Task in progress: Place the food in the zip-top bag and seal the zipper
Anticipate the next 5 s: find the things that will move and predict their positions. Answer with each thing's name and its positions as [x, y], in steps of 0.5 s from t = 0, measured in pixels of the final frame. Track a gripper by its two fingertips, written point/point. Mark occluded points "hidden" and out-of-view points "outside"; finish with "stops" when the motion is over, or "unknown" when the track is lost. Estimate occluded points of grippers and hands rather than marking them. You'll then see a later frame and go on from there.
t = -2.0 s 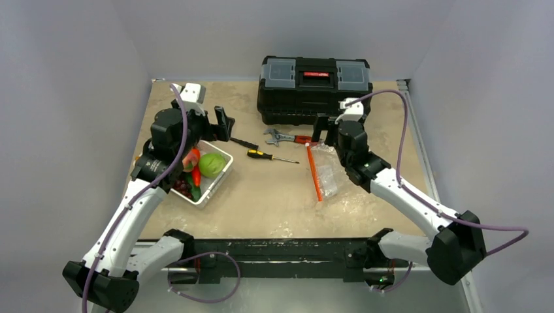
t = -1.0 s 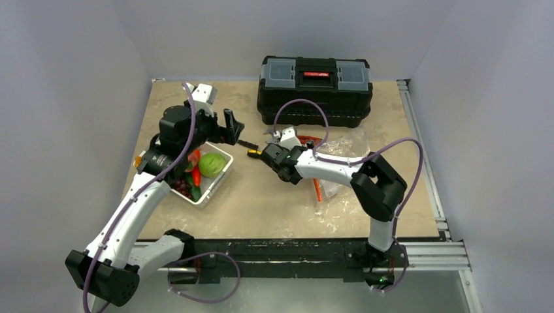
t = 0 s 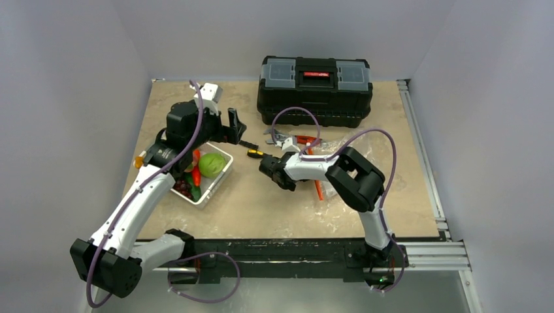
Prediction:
clear zip-top bag with orange zipper: [339, 165] [326, 159] [311, 157] [306, 155] [305, 155] [303, 155] [301, 152] [304, 149] [313, 156] stops
robot's left gripper: [220, 119]/[245, 126] [224, 119]/[249, 126] [248, 129]/[266, 133] [268, 140]/[278, 142] [271, 147]/[278, 150] [274, 150]/[280, 153] [275, 152]/[275, 152] [274, 150]/[275, 151] [266, 145]/[280, 153] [199, 126]/[223, 119] [169, 162]/[187, 139]
robot's right gripper: [320, 166]/[322, 165] [308, 157]/[309, 157] [293, 155]/[294, 155] [285, 153]/[286, 153] [285, 150]/[286, 150] [284, 151]/[286, 151] [299, 150]/[300, 150] [320, 144]/[322, 144] [310, 155]/[311, 155] [301, 159]/[303, 159] [301, 158]/[302, 158]

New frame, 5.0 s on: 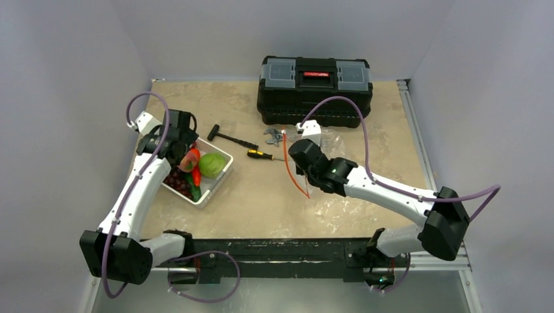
clear zip-top bag with orange zipper: [313, 160] [314, 159] [315, 158] [312, 158] [306, 158] stops
pink-red peach: [190, 159] [190, 159] [191, 157] [202, 145] [246, 141] [284, 138] [286, 142] [288, 153] [305, 171] [312, 177] [312, 177]
robot's left gripper: [169, 162]/[187, 140] [173, 172]/[187, 149] [186, 172]/[194, 157] [203, 146]/[213, 133] [267, 138]/[275, 138] [279, 146]/[286, 147] [278, 150]/[288, 152] [277, 156]/[289, 161] [272, 158]/[291, 169] [267, 152]/[287, 164] [258, 139]/[278, 156]
robot's right gripper: [301, 158]/[302, 158] [302, 156]/[303, 156] [302, 156]/[303, 156] [298, 157]/[299, 157] [289, 160]/[290, 160] [290, 153]/[291, 153] [295, 150]/[296, 150] [296, 152]/[298, 152] [293, 150]/[295, 150] [288, 153]/[289, 153] [289, 153]/[290, 153]

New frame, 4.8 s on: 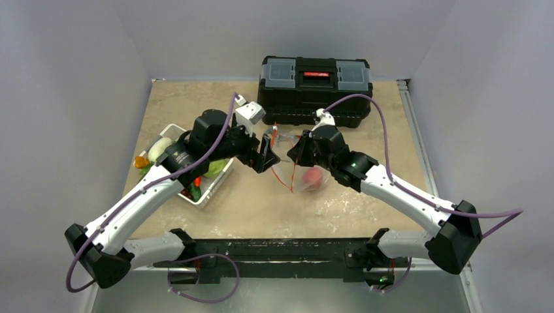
clear zip-top bag with orange zipper: [301, 162] [307, 160] [308, 157] [302, 157] [302, 158] [300, 160] [292, 166] [285, 172] [280, 174] [272, 174] [265, 175]
pink-red peach: [312, 176] [314, 177] [311, 177] [306, 178] [305, 178] [304, 179] [301, 181] [298, 184] [294, 185] [288, 183] [284, 182]
green cabbage: [211, 164] [211, 164] [211, 164] [211, 164] [213, 162] [217, 159] [237, 158] [252, 162] [258, 168] [256, 172] [259, 182]
robot's left gripper: [260, 142]/[279, 158] [235, 138]/[261, 148] [199, 163]/[225, 161] [199, 165]/[223, 159] [202, 167]/[221, 163] [203, 158]/[215, 156] [220, 153]/[231, 155] [241, 159]/[248, 166] [248, 167]/[256, 172] [245, 169]/[254, 173] [234, 161]/[254, 171]
robot's right gripper: [288, 153]/[289, 153] [300, 152]/[302, 152] [308, 151]/[309, 151] [308, 151]/[309, 151] [306, 154]/[307, 154] [307, 155]/[308, 155] [300, 158]/[301, 158] [270, 172]/[271, 171] [273, 167]/[274, 167] [263, 163]/[264, 163] [259, 165]/[260, 165]

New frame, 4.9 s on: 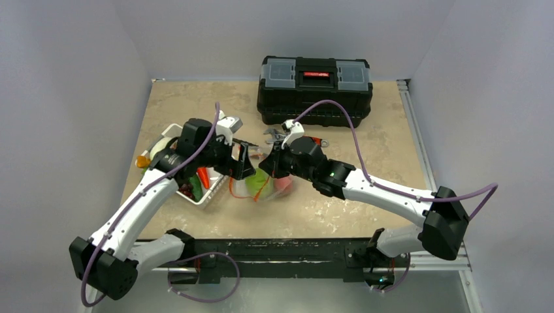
clear zip-top bag with orange zipper: [264, 175] [269, 178] [275, 181] [280, 182] [281, 183] [282, 182] [282, 182] stops
pink-red peach: [283, 182] [291, 182] [296, 184] [299, 185] [302, 187] [303, 187] [304, 188] [304, 186] [304, 185] [303, 182] [298, 176]
green cabbage: [258, 182] [268, 182] [273, 183] [276, 185] [278, 187] [280, 186] [280, 186] [280, 185] [280, 184] [280, 181] [276, 180]
orange carrot with green leaves: [200, 168] [200, 168] [200, 168] [200, 168] [200, 168] [202, 166] [197, 164] [221, 173] [241, 179] [258, 186] [273, 192]
white plastic basket: [188, 164] [188, 164] [188, 164] [188, 164] [188, 164] [188, 164] [188, 167] [207, 189] [214, 197] stops
dark green cucumber: [194, 183] [194, 183] [194, 183] [194, 183] [194, 183] [194, 183] [194, 185] [217, 207] [227, 214] stops
bunch of dark red grapes: [177, 178] [177, 178] [177, 178] [177, 178] [177, 178] [177, 178] [177, 182] [199, 207] [206, 215] stops
white radish with green leaves: [158, 150] [158, 150] hidden hidden hidden hidden hidden [189, 183] stops
robot's left gripper: [236, 163]/[255, 172] [216, 152]/[240, 162] [191, 158]/[218, 156] [192, 171]/[213, 162] [197, 175]/[213, 168] [202, 177]/[212, 172] [200, 181]/[206, 176] [219, 192]/[225, 190] [231, 198]/[237, 197] [255, 213]/[259, 213] [268, 212]/[272, 210]
robot's right gripper: [260, 165]/[261, 165] [262, 165]/[263, 165] [270, 165]/[271, 165] [277, 165]/[278, 165] [278, 166]/[279, 165] [276, 166]/[277, 166] [275, 169]/[276, 168] [275, 167]/[276, 167] [277, 164]/[278, 163] [279, 155]/[280, 155] [275, 156]/[276, 155]

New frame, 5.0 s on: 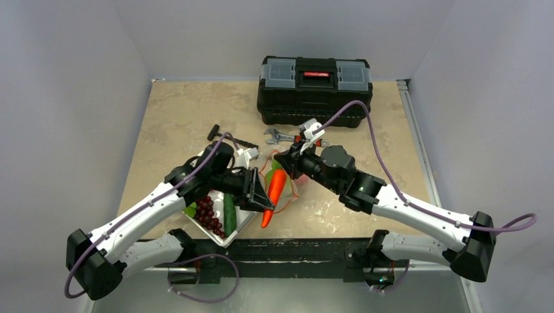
clear zip-top bag with orange zipper: [282, 179] [279, 180] [279, 182] [289, 183] [299, 184] [311, 181] [318, 181] [311, 181] [317, 183] [324, 185] [325, 185]
pink-red peach: [299, 176] hidden [295, 189] [305, 192] [315, 196] [317, 204] [326, 206] [315, 205] [324, 205] [334, 206] [335, 206]
green cabbage: [277, 181] [274, 181] [273, 189] [282, 190] [292, 189] [306, 184] [318, 176] [305, 177] [309, 179] [314, 180] [315, 181]
orange carrot with green leaves: [274, 191] [273, 181] [280, 185] [293, 186] [306, 187] [321, 188] [331, 192] [318, 190] [325, 191] [334, 193] [335, 193]
robot's left gripper: [269, 210]/[273, 208] [273, 192]/[278, 187] [269, 189]/[282, 176] [255, 191]/[270, 188] [273, 206]/[280, 207] [301, 174]/[302, 174] [296, 179]/[297, 179] [298, 175]/[299, 175] [271, 174]/[288, 174] [221, 200]/[246, 201] [238, 201]/[251, 200]
robot's right gripper: [274, 156]/[275, 156] [267, 168]/[268, 167] [273, 167]/[275, 167] [286, 164]/[287, 164] [299, 164]/[300, 163] [328, 163]/[329, 163] [322, 168]/[324, 168] [326, 157]/[328, 157] [328, 160]/[330, 160] stops

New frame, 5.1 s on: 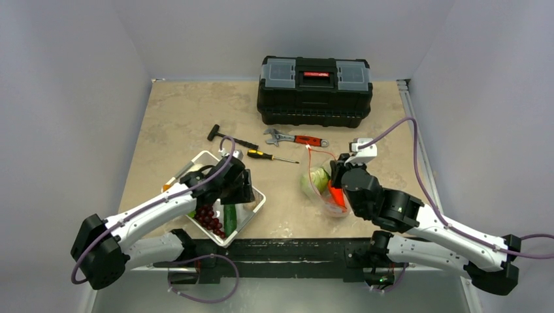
beige garlic bulb: [249, 204] [249, 204] [248, 201] [250, 189] [292, 175] [315, 175] [316, 201] stops
robot's left gripper: [239, 199]/[253, 198] [245, 202]/[257, 200] [242, 200]/[252, 199] [237, 187]/[246, 186] [286, 174]/[293, 174] [311, 163]/[318, 162] [304, 175]/[321, 175] [252, 176]/[273, 181] [196, 198]/[223, 195] [191, 207]/[216, 199] [195, 209]/[218, 201]
robot's right gripper: [332, 161]/[333, 161] [331, 163]/[332, 163] [330, 163]/[331, 163] [327, 165]/[328, 164] stops

